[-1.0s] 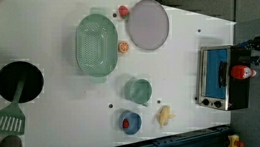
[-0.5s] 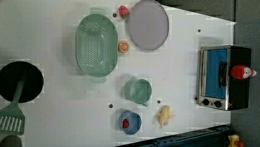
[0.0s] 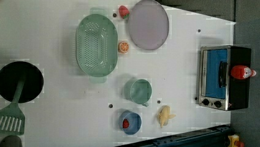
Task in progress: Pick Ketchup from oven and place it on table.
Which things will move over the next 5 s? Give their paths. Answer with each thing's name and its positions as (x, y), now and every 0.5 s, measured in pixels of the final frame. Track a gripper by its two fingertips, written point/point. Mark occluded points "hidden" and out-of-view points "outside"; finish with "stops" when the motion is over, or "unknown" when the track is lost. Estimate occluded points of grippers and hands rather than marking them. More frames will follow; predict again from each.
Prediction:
red ketchup bottle: (243, 72) (243, 72) (243, 72) (242, 72) (242, 71) (246, 72) (255, 67) (250, 48) (207, 58) (186, 68) (178, 70)
black two-finger gripper: outside outside outside (249, 64)/(246, 82) (246, 64)/(244, 80) (248, 65)/(247, 79) outside (241, 42)/(252, 46) (201, 58)/(212, 63) (180, 68)/(190, 73) (173, 69)/(183, 76)

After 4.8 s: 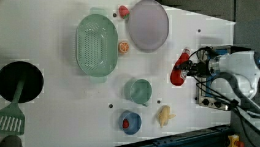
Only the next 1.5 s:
red ketchup bottle: (180, 68) (175, 74) (171, 78) (171, 78)
black two-finger gripper: (174, 68)/(184, 73) (172, 71)/(181, 79) (174, 73)/(184, 83) (225, 49)/(233, 67)

